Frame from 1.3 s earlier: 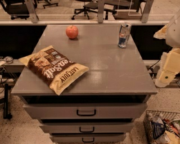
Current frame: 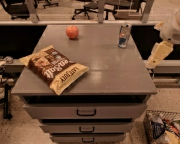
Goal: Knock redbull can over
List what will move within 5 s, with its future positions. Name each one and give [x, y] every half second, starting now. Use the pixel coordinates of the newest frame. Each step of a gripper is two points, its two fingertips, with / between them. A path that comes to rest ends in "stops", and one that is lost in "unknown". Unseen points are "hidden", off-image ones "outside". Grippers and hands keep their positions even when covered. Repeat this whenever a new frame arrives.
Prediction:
blue and silver Red Bull can: [124, 35] [124, 35] [124, 35] [124, 35] [124, 35] [114, 41] [104, 48] [112, 57] [117, 64] [120, 68] [116, 62]
robot gripper: [148, 66]/[155, 27] [142, 60]/[152, 27] [136, 55]/[148, 27] [130, 53]/[142, 29] [124, 53]/[134, 32] [117, 52]/[124, 30] [110, 51]/[114, 29] [114, 49]/[117, 25] [125, 47]/[130, 21] [142, 47]/[145, 18] [157, 49]/[158, 18]

